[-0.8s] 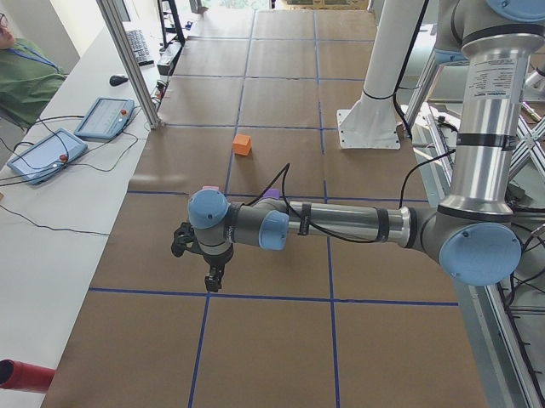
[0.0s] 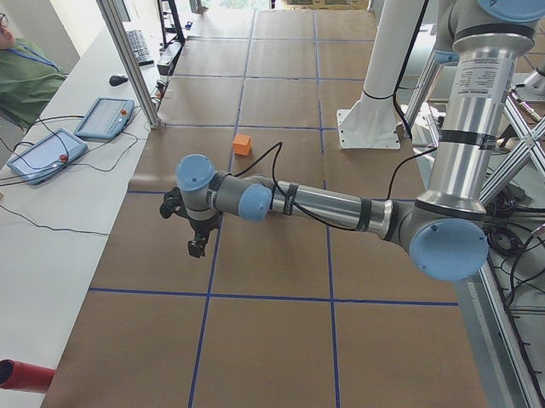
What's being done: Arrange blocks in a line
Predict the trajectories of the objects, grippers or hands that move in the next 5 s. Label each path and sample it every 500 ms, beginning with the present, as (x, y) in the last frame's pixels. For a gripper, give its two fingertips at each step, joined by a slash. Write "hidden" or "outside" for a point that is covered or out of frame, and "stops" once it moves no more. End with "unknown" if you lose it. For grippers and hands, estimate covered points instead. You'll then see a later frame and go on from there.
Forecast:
orange block: (242, 145) (242, 145) (242, 145) (242, 145) (242, 145) (242, 145) (240, 155) (237, 169) (236, 180) (238, 187) (241, 195)
black two-finger gripper: (195, 257)/(202, 249) (201, 196)/(207, 189) (220, 159)/(225, 152) (229, 152)/(233, 145) (234, 154)/(237, 145) (239, 155)/(241, 146) (238, 165)/(241, 156) (236, 179)/(238, 169) (235, 189)/(237, 179) (236, 196)/(239, 186) (238, 203)/(240, 193)

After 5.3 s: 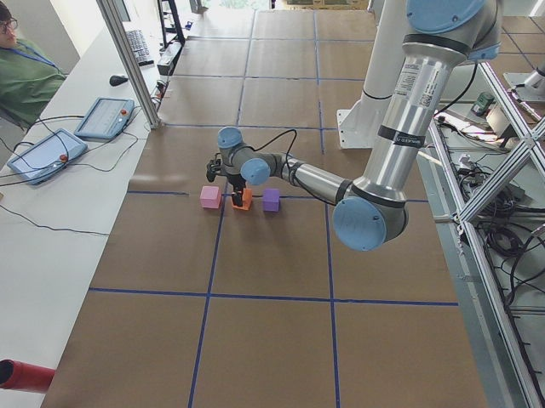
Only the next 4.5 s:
black two-finger gripper: (238, 207)/(241, 196) (218, 205)/(223, 196) (212, 243)/(218, 234) (209, 286)/(214, 277) (209, 301)/(214, 293) stops

